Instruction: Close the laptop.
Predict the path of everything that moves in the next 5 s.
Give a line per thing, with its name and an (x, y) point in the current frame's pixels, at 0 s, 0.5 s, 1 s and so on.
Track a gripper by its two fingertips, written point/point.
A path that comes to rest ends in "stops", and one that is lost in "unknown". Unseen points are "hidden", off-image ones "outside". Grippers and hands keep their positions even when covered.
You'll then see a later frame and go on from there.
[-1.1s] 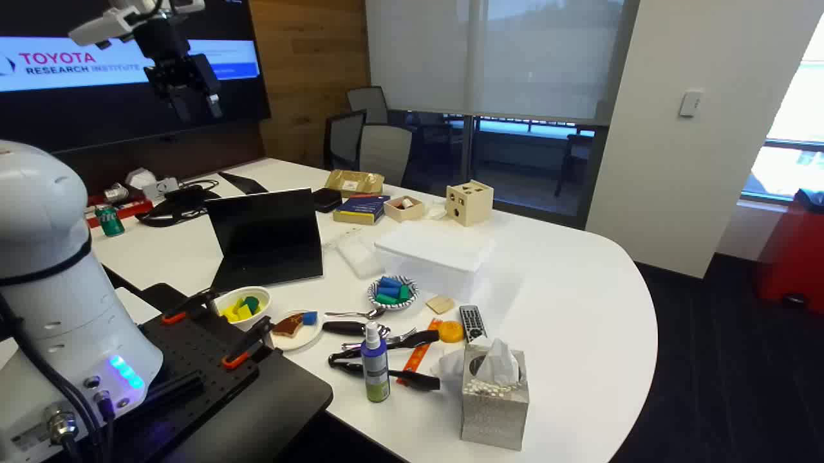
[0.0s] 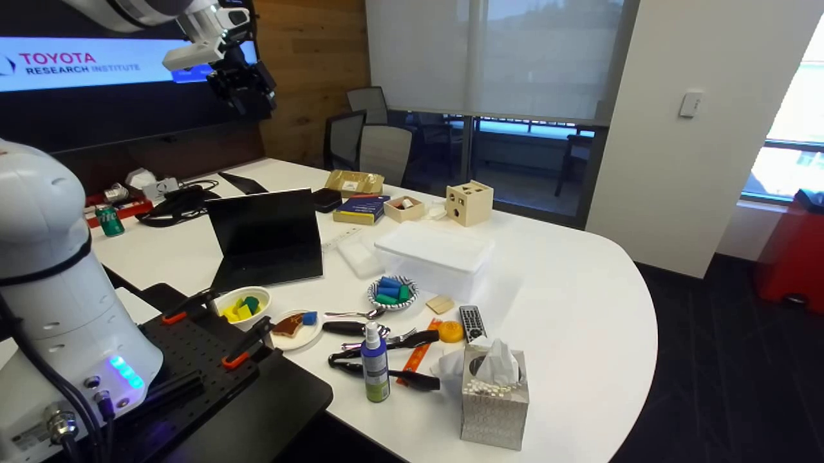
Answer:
black and silver laptop: (265, 240) (265, 240) (265, 240) (265, 240) (265, 240) (265, 240) (265, 247) (266, 258) (266, 263) stops
gripper: (275, 108)/(246, 113) (283, 125)/(256, 134) (275, 148)/(249, 154) (285, 176)/(260, 178) (288, 192)/(263, 191) (288, 200)/(263, 196) (284, 217)/(262, 210) (279, 240)/(260, 233) (284, 254)/(266, 247) (291, 254)/(275, 246) (296, 262)/(281, 254)

